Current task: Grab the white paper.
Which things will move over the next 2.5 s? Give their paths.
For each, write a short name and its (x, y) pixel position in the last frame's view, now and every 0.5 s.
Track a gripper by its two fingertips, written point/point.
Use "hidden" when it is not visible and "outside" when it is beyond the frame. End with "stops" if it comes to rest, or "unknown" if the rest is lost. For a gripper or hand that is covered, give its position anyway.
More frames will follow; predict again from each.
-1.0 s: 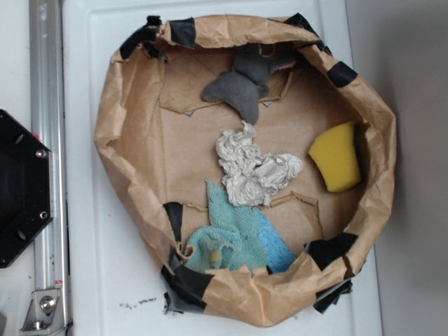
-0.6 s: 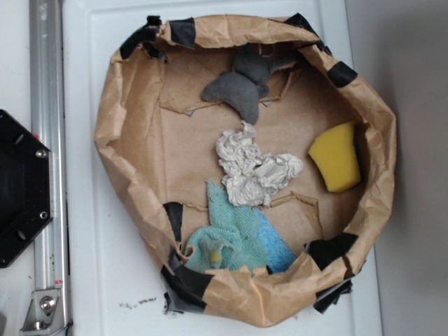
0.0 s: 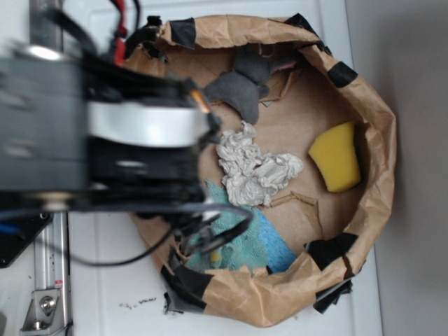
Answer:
black robot gripper: (155, 112)/(154, 213) (228, 111)/(224, 198) (248, 121)/(238, 207) (263, 130)/(248, 211) (253, 135)/(243, 198) (243, 136)/(236, 187)

